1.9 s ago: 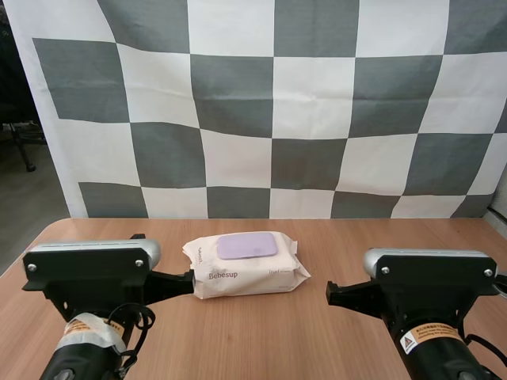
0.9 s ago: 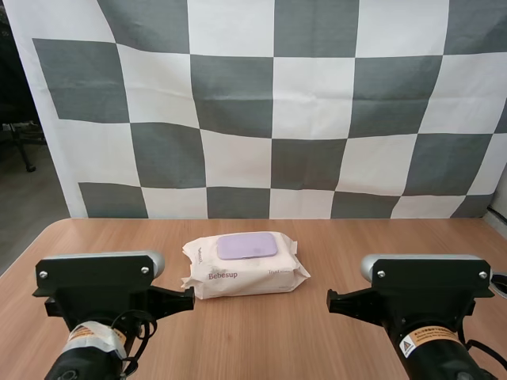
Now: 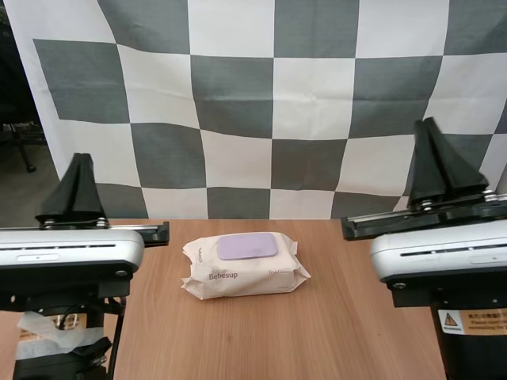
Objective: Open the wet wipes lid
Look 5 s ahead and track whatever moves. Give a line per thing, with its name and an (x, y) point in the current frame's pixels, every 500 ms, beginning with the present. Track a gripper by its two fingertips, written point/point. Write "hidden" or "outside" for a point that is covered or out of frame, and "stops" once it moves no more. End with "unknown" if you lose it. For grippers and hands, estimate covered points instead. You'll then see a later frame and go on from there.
robot's left gripper: (80, 159)/(80, 159) outside outside outside outside (150, 157)/(150, 157) (160, 192)/(160, 192) (169, 255)/(169, 255) (174, 270)/(174, 270) (188, 280)/(188, 280) (190, 281)/(203, 283)
robot's right gripper: (426, 123)/(426, 123) (486, 126)/(486, 126) (450, 65)/(450, 65) outside (427, 79)/(427, 79) (390, 132)/(390, 132) (386, 131)/(386, 131) (382, 147)/(382, 147) (382, 148)/(382, 148) (381, 148)/(381, 148) (381, 154)/(381, 154)

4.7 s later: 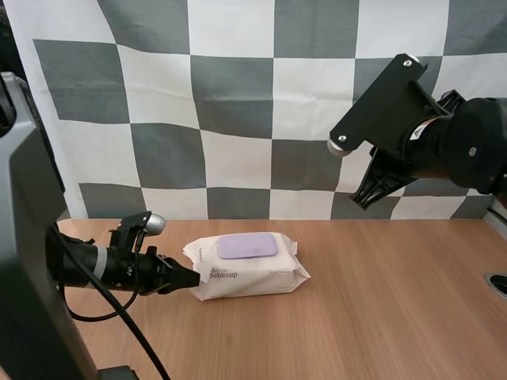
robot's left gripper: (193, 280)/(199, 281) (190, 276)/(203, 279) (189, 269)/(202, 274) (201, 270)/(212, 276) (206, 266)/(218, 273) (201, 267)/(214, 274) (207, 287)/(211, 290) (215, 279)/(215, 279) (211, 279)/(211, 280) (211, 283)/(211, 284) (211, 284)/(211, 284)
robot's right gripper: (381, 151)/(381, 151) (381, 155)/(381, 155) (380, 158)/(380, 158) (378, 158)/(378, 158) (378, 158)/(378, 158) (377, 164)/(377, 164) (373, 167)/(373, 167) (372, 167)/(372, 167) (352, 191)/(352, 191) (289, 270)/(289, 270) (272, 274)/(272, 274)

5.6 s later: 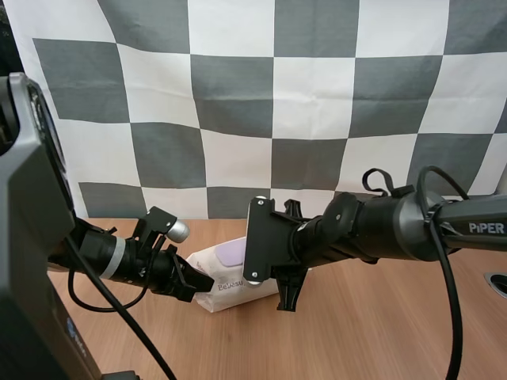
purple wipes lid: (246, 251) (246, 251) (246, 250) (244, 247) (242, 243) (240, 238) (236, 229) (233, 224) (231, 224) (229, 224) (228, 227)
robot's right gripper: (267, 270)/(269, 250) (262, 264)/(263, 245) (261, 267)/(262, 248) (256, 257)/(258, 242) (255, 253)/(255, 252) (251, 229)/(251, 228) (242, 220)/(242, 220) (241, 221)/(241, 221) (240, 216)/(240, 216) (237, 213)/(237, 213) (241, 215)/(241, 215)

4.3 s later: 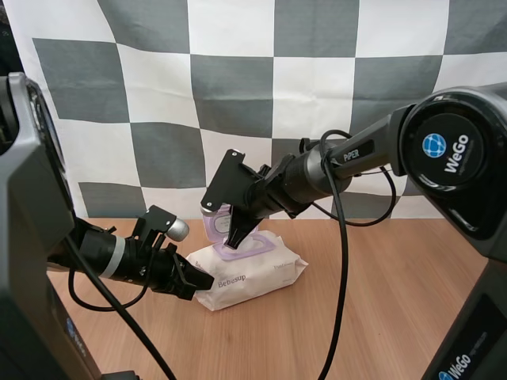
robot's left gripper: (211, 283)/(211, 283) (211, 283)/(211, 283) (210, 280)/(211, 281) (200, 250)/(216, 260) (158, 201)/(192, 217) (131, 122)/(184, 131) (139, 116)/(152, 117) (104, 195)/(114, 194) (127, 238)/(136, 240) (149, 260)/(157, 263) (152, 262)/(160, 265)
robot's right gripper: (237, 213)/(237, 213) (238, 220)/(238, 220) (241, 204)/(241, 204) (248, 199)/(257, 190) (292, 140)/(311, 130) (447, 81)/(448, 81) (496, 104)/(496, 104) (390, 183)/(390, 183) (337, 243)/(337, 243) (352, 252)/(352, 252) (339, 233)/(339, 233)

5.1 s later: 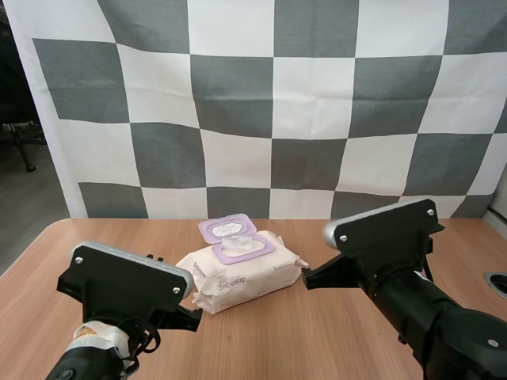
robot's left gripper: (152, 262)/(160, 265) (153, 272)/(161, 272) (152, 270)/(160, 270) (152, 270)/(160, 270) (151, 269)/(158, 269) (154, 269)/(154, 269) (151, 268)/(151, 268) (146, 272)/(146, 272) stops
robot's right gripper: (339, 233)/(339, 233) (379, 237)/(379, 237) (405, 222)/(405, 222) (372, 254)/(372, 254) (364, 271)/(364, 271) (363, 275)/(363, 275) (367, 270)/(367, 270) (365, 274)/(365, 274) stops

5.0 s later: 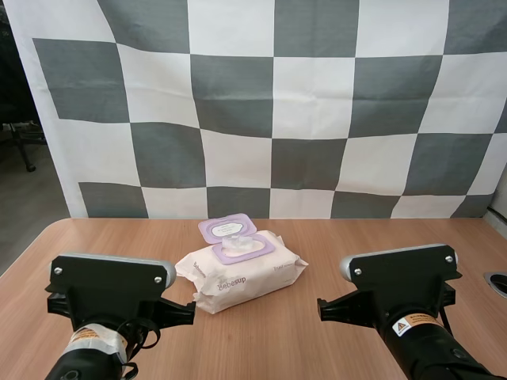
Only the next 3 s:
robot's right gripper: (365, 274)/(365, 274) (365, 274)/(365, 274) (365, 274)/(365, 274) (365, 274)/(365, 274) (365, 260)/(365, 260) (368, 253)/(368, 253) (374, 253)/(374, 253)

